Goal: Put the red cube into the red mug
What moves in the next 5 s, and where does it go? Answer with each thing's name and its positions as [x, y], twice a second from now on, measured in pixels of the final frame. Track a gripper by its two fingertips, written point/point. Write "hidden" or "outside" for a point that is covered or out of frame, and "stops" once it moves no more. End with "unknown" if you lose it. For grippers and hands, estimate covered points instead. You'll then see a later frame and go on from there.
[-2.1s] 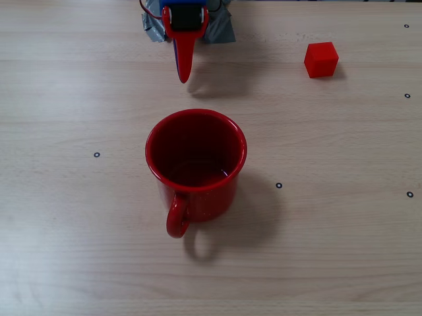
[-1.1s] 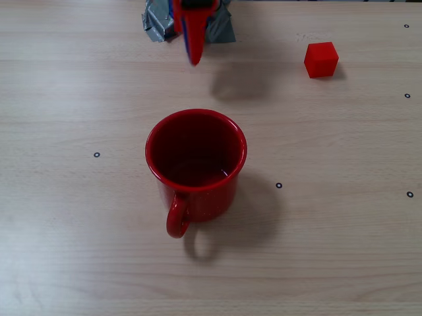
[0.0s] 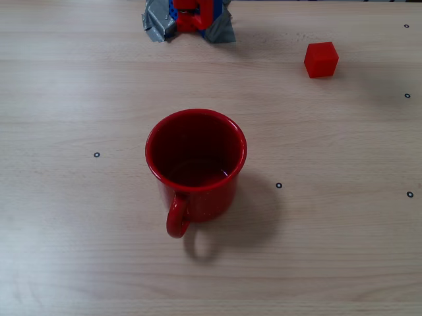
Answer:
red cube: [321, 60] [321, 60] [321, 60] [321, 60] [321, 60] [321, 60] [321, 60] [320, 59] [319, 57] [323, 41] [328, 8]
red and blue gripper: outside outside [328, 20]/[326, 18] [336, 38]/[326, 23] [344, 60]/[325, 31] [338, 70]/[316, 39] [336, 84]/[315, 51] [332, 79]/[314, 52] [322, 71]/[312, 51] [327, 54]/[316, 35] [334, 20]/[321, 3]

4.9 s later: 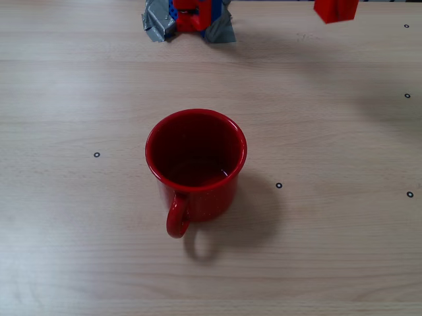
red cube: [336, 5] [281, 29] [227, 53] [200, 96] [200, 112] [205, 136] [216, 180] stops
red and blue gripper: [342, 17]/[328, 0] [284, 40]/[275, 23] [226, 63]/[222, 47] [197, 111]/[196, 87] [197, 127]/[196, 101] [198, 133]/[196, 101] [198, 139]/[196, 101] [198, 92]/[195, 87] [190, 26]/[189, 28] [185, 56]/[185, 56] [181, 87]/[181, 85]

